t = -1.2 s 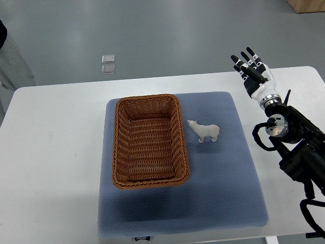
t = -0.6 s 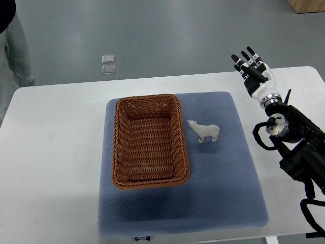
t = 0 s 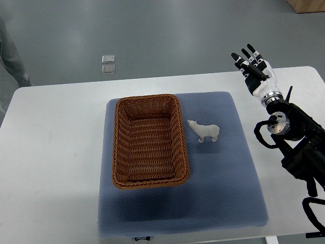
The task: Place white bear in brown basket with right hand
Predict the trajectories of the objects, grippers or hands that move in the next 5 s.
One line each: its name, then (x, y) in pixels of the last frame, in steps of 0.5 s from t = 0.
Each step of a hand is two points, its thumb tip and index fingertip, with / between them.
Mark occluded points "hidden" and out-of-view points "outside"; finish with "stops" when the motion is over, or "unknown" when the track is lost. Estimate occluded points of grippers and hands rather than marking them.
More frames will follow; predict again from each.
white toy bear: (204, 131) (204, 131) (204, 131) (204, 131) (204, 131) (204, 131) (204, 131) (204, 131) (208, 126) (204, 108) (189, 90)
white and black robot hand: (242, 65)/(248, 45) (225, 79)/(225, 49) (219, 102)/(208, 69) (222, 128)/(203, 101) (214, 136)/(199, 110) (209, 138)/(195, 113) (211, 140)/(196, 116) (208, 137)/(199, 122) (212, 132)/(203, 119) (208, 113)/(201, 99) (193, 95)/(187, 82)

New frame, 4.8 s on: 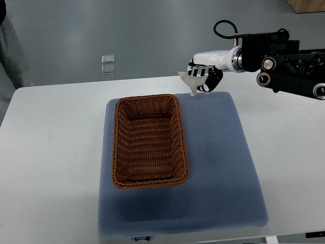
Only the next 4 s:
white toy bear: (196, 83) (179, 101) (162, 118) (152, 129) stops
white and black robot hand: (200, 88)/(193, 75) (184, 106)/(176, 93) (168, 123)/(158, 110) (159, 133)/(147, 121) (163, 126)/(145, 109) (177, 107)/(160, 84) (205, 88)/(195, 68) (233, 69)/(231, 52) (250, 57)/(252, 43)

